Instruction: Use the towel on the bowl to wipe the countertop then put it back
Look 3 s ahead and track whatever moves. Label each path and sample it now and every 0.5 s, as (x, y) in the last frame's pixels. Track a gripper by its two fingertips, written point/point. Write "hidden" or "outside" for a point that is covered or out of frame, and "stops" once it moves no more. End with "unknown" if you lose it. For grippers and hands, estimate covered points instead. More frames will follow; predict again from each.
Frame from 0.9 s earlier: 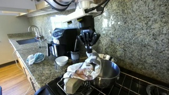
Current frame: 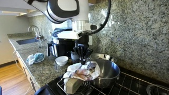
gripper: (84, 64)/(84, 64) (85, 65)/(82, 65) (88, 65)/(80, 62) (90, 61)/(79, 57) (84, 47)/(73, 45) (82, 44)/(71, 42) unknown

